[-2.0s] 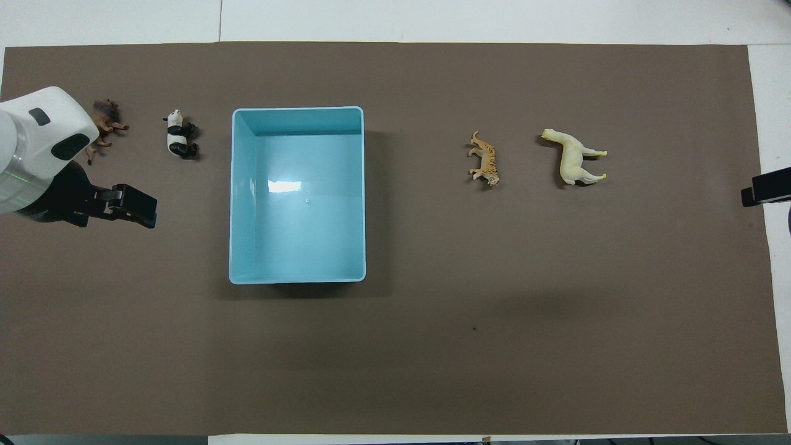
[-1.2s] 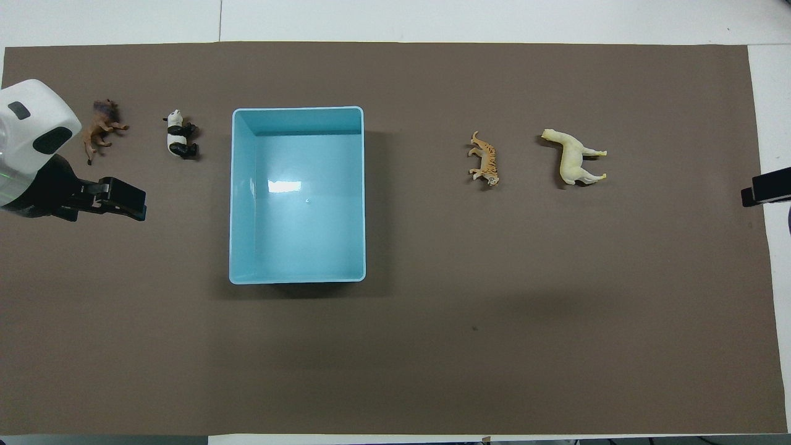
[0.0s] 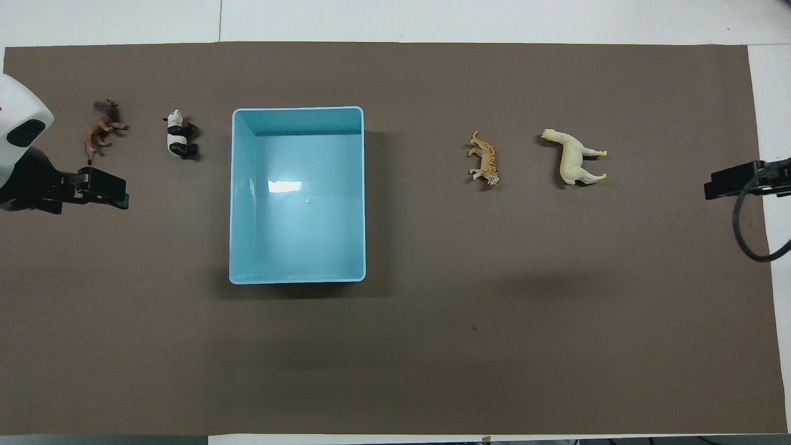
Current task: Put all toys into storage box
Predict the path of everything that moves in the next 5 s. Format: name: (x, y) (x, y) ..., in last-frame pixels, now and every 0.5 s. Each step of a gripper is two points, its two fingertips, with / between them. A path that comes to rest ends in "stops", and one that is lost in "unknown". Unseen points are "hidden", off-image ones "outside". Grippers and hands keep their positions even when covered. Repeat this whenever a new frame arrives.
toy panda: (180, 136) (180, 136) (180, 136) (180, 136) (180, 136) (180, 136) (180, 136) (180, 136) (180, 136) (179, 133) (169, 124)
robot's left gripper: (120, 199)/(57, 205) (120, 199)/(57, 204) (121, 198)/(58, 203) (139, 168)/(81, 173) (162, 127)/(114, 136) (179, 112)/(136, 120) (186, 119)/(144, 126) (193, 129)/(152, 136) (196, 132)/(155, 140) (188, 134)/(171, 138) (176, 125)/(158, 130)
robot's right gripper: (738, 188)/(676, 190) (661, 169)/(609, 173) (631, 162)/(584, 167) (612, 159)/(568, 163) (606, 155)/(562, 160) (602, 154)/(559, 159) (598, 154)/(559, 159) (601, 155)/(558, 160) (602, 160)/(559, 162) (595, 160)/(558, 159) (584, 160)/(566, 159)

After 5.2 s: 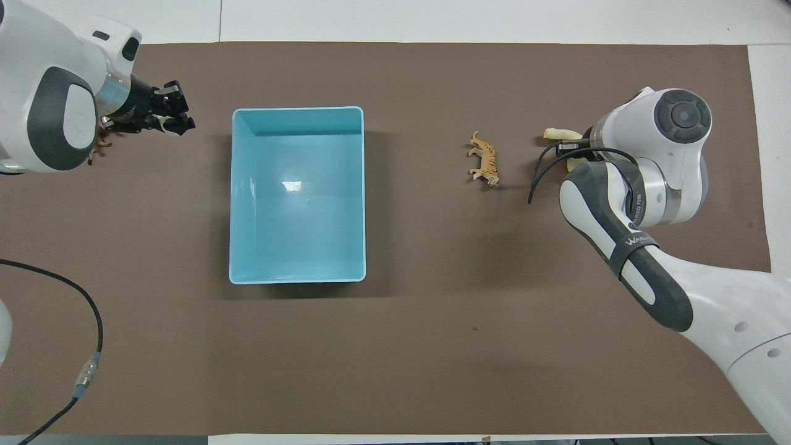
toy panda: (164, 119) (306, 166) (336, 188) stops
cream toy llama: (576, 151) (582, 137) (595, 126) (497, 124) (369, 160) hidden (304, 235) stops
brown toy lion: (104, 127) (104, 127) (104, 127) hidden (104, 127) (104, 127) (104, 127) (104, 128) (105, 128) (107, 128) (120, 122)
robot's left gripper: (181, 117)/(163, 125) (311, 161)/(291, 170) (292, 160)/(246, 182) (195, 148)/(145, 160) (135, 134)/(83, 140) (129, 126)/(80, 130) (106, 110)/(59, 116) (111, 109)/(65, 114) (119, 111)/(77, 116) (121, 112)/(101, 116) (135, 102)/(115, 112)
robot's right gripper: (585, 155)/(566, 155) (591, 140)/(572, 140) (606, 130)/(585, 131) (513, 125)/(491, 124) (365, 169)/(343, 170) (318, 201)/(297, 204) (334, 207)/(285, 199) (447, 140)/(394, 134) (499, 142)/(454, 141) (511, 154)/(467, 154) (511, 158)/(469, 157)

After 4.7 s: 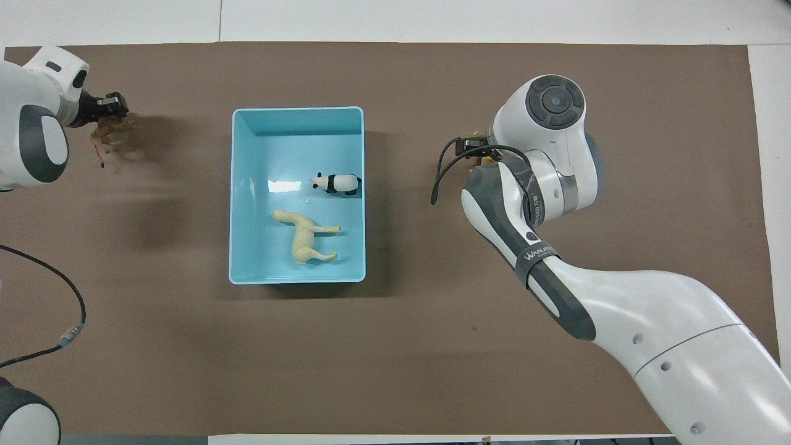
brown toy lion: (109, 127) (125, 119) (284, 197) stops
orange toy tiger: (484, 159) (484, 159) (484, 159) (481, 158) (477, 146) (429, 129) hidden (324, 205) stops
robot's left gripper: (119, 109)/(99, 115) (173, 109)/(152, 121) (289, 179)/(270, 191) (271, 172)/(227, 198) (167, 188)/(109, 200) (134, 206)/(72, 210) (125, 220)/(61, 223) (132, 219)/(69, 221) (134, 219)/(72, 220) (128, 218)/(65, 220) (128, 218)/(65, 220)
robot's right gripper: (512, 155)/(469, 155) (511, 160)/(469, 160) (505, 162)/(467, 162) (492, 163)/(477, 163) (489, 151)/(473, 152) (378, 154)/(361, 153) (308, 200)/(291, 200) (352, 180)/(303, 169) (548, 92)/(495, 91) (679, 93)/(623, 99) (734, 174)/(674, 176)

